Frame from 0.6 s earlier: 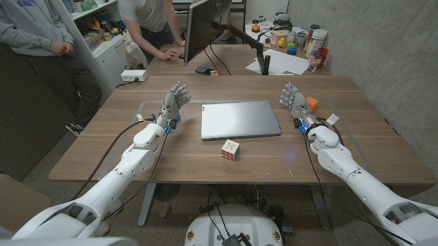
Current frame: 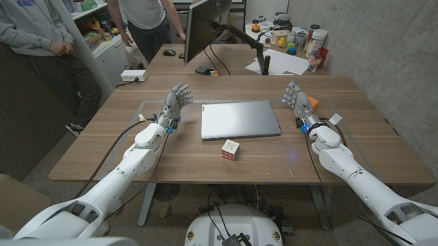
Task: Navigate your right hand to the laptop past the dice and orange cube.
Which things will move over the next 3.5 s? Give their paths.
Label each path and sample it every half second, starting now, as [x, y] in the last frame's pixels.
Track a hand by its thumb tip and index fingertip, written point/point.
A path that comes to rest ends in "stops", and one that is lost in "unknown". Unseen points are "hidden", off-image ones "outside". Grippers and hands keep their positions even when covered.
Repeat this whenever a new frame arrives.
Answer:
right robot hand: [292, 81]/[289, 84] [282, 78]/[284, 76] [272, 74]/[280, 69] [250, 77]/[260, 67] [226, 87]/[237, 72] [218, 97]/[228, 81] [219, 106]/[228, 92] [220, 113]/[228, 100]
human hand (person in T-shirt) on the left: [132, 42]/[131, 46] [141, 35]/[140, 40] [150, 29]/[149, 34] outside outside outside outside [135, 9]/[140, 14]
human hand (person in T-shirt) on the right: [183, 40]/[186, 42] [183, 38]/[186, 41] [183, 37]/[186, 40] [184, 35]/[186, 39] [177, 35]/[179, 38] [173, 35]/[175, 38] stops

